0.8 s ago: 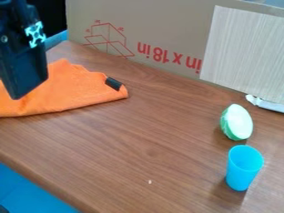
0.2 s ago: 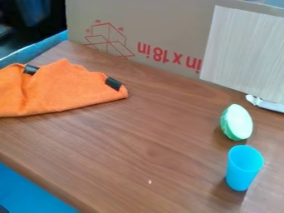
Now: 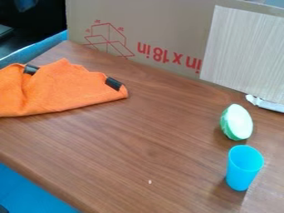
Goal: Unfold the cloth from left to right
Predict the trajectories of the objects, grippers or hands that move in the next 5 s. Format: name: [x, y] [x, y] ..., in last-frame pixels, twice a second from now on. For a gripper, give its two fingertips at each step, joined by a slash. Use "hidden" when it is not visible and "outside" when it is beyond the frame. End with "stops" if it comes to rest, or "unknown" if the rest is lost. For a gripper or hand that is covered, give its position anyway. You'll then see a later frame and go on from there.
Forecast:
orange cloth with black tape: [55, 90] [55, 90] [55, 90] [55, 90] [55, 90] [55, 90] [55, 90] [55, 90] [55, 85] [52, 75] [58, 91]
black robot gripper: [28, 9]/[21, 6] [24, 22]/[18, 18] [24, 40]/[19, 35] [32, 50]/[27, 44] [35, 58]/[30, 51] [37, 72]/[32, 65] [39, 76]/[36, 71] [42, 77]/[40, 74] [42, 62]/[40, 60] [39, 45]/[37, 42] [53, 79]/[50, 76]

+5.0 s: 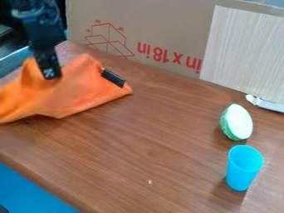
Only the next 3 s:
orange cloth with black tape: [58, 91] [59, 102] [66, 105] [69, 115] [73, 123] [76, 129] [76, 129]
yellow cheese wedge: hidden [63, 84] [63, 84] [70, 96] [71, 98] stops
black robot gripper: [53, 79]/[50, 76] [59, 145]/[56, 142] [55, 179]/[51, 177] [59, 148]/[46, 143] [59, 130]/[43, 118] [57, 118]/[40, 100] [57, 118]/[40, 100]

